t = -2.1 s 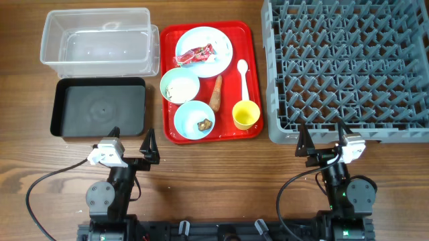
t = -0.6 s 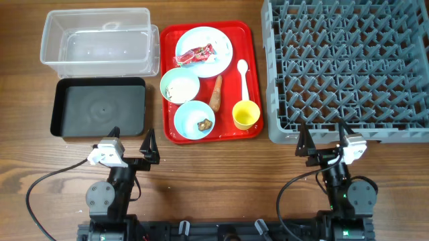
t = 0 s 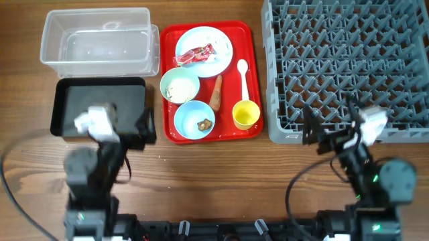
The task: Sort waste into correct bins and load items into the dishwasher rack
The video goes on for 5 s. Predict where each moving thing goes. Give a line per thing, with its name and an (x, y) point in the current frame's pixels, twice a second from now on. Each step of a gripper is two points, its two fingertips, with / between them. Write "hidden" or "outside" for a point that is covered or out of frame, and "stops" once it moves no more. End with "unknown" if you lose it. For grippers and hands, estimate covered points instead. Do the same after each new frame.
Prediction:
red wrapper: (194, 55) (194, 55) hidden hidden hidden (132, 35) (121, 49) (119, 54) stops
crumpled white napkin: (213, 48) (213, 48) hidden hidden hidden hidden hidden (105, 45) stops
yellow cup: (246, 114) (246, 114) (246, 114) (246, 114) (246, 114) (246, 114) (246, 114) (246, 114) (244, 107) (238, 88) (233, 69)
robot's left gripper: (116, 101)/(151, 103) (168, 18)/(200, 25) (194, 34)/(222, 38) (211, 50)/(215, 51) (206, 37)/(206, 37) (118, 11)/(118, 11) (100, 34)/(125, 18) (121, 54)/(149, 38) (210, 90)/(236, 94) (233, 110)/(236, 111) (217, 74)/(217, 74)
robot's right gripper: (305, 103)/(345, 91) (295, 74)/(328, 69) (288, 81)/(319, 83) (288, 83)/(318, 85) (288, 83)/(318, 86) (288, 83)/(318, 86) (288, 83)/(318, 86) (288, 84)/(318, 87) (288, 83)/(318, 86) (288, 83)/(318, 86) (278, 73)/(303, 72)

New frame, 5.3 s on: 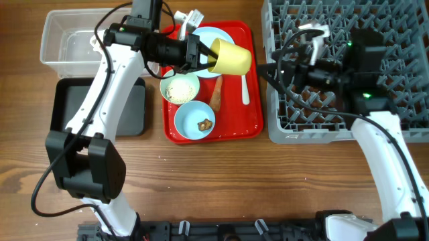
yellow cup: (230, 58) (231, 56) (231, 55) (238, 54) (280, 55) (315, 90) (313, 112) (310, 116) stops
robot's left gripper: (222, 61)/(222, 61) (227, 59)/(227, 59) (227, 60)/(227, 60) (227, 62)/(228, 58) (224, 64)/(228, 60) (191, 75)/(203, 72) (180, 75)/(195, 73) (178, 76)/(195, 73) (171, 79)/(187, 77) (198, 73)/(213, 75) (200, 86)/(202, 86)
robot's right gripper: (256, 69)/(269, 55) (238, 73)/(244, 55) (239, 69)/(242, 53) (244, 66)/(247, 51) (289, 58)/(296, 58) (336, 85)/(357, 93) (310, 104)/(331, 109) (305, 79)/(337, 86) (265, 66)/(295, 68) (275, 60)/(311, 66) (277, 60)/(313, 67)

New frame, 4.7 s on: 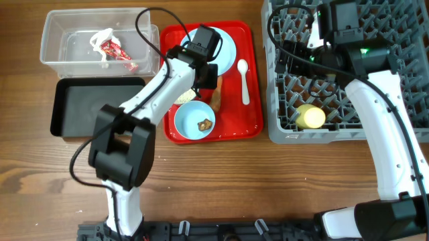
light green bowl: (180, 86) (168, 84) (156, 83) (139, 83) (120, 85) (107, 85) (105, 83) (121, 82) (160, 67) (199, 52) (196, 50)
white rice: (180, 91) (166, 90) (153, 89) (135, 95) (114, 106) (102, 112) (103, 110) stops
robot's left gripper: (196, 80)/(210, 81) (199, 86)/(199, 86) (193, 76)/(193, 76) (138, 76)/(138, 76) (112, 83)/(112, 83) (96, 71)/(96, 71) (93, 70)/(93, 70) (116, 66)/(116, 66) (206, 37)/(206, 37) (209, 56)/(216, 60) (192, 72)/(211, 75)

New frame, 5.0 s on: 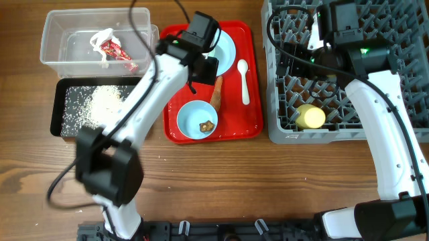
light blue bowl: (197, 120) (198, 120) (199, 118) (177, 104) (142, 89) (116, 82) (127, 81) (182, 100) (182, 106) stops
carrot: (216, 94) hidden hidden (225, 94) stops
brown food scrap: (206, 126) (207, 126) (207, 125) (179, 113) hidden hidden (121, 108) stops
robot's left gripper: (191, 71)/(211, 75) (214, 111)/(228, 112) (220, 116)/(220, 116) (208, 103)/(208, 103) (135, 79)/(135, 79) (106, 74)/(106, 73) (109, 70)/(109, 70) (196, 101)/(196, 101) (190, 106)/(208, 108) (215, 79)/(234, 80) (223, 98)/(234, 97)

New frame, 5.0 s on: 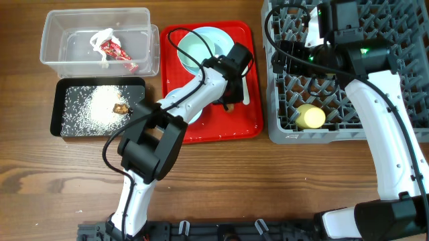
light blue bowl: (182, 106) (182, 106) (182, 106) (182, 106) (182, 106) (182, 106) (185, 105) (238, 59) hidden hidden hidden
carrot: (227, 94) (208, 86) (161, 66) (117, 87) (121, 91) (125, 95) stops
robot's left gripper: (223, 98)/(233, 98) (225, 101)/(228, 100) (155, 64)/(159, 63) (114, 90)/(116, 86) (113, 102)/(123, 87) (118, 84)/(136, 74) (103, 87)/(135, 72) stops
robot's right gripper: (273, 60)/(308, 64) (273, 60)/(308, 64) (273, 57)/(308, 62) (273, 57)/(308, 62) (273, 57)/(308, 61) (223, 59)/(250, 61) (202, 103)/(209, 103) (234, 81)/(235, 81) outside (316, 1)/(316, 1) (299, 2)/outside

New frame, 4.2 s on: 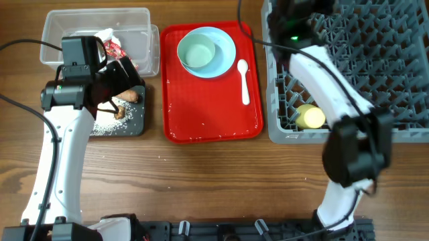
light green bowl: (196, 50) (196, 50) (196, 50) (196, 50) (196, 50) (195, 50) (196, 51) (198, 52) hidden hidden (321, 41)
robot's right gripper: outside (315, 1)/(315, 0) (285, 8)/outside (236, 16)/outside (208, 34)/(236, 37) (208, 50)/(221, 52) (213, 52)/(216, 53) (216, 58)/(216, 58) (329, 13)/(329, 13) (338, 31)/(338, 31) (334, 30)/(335, 29)

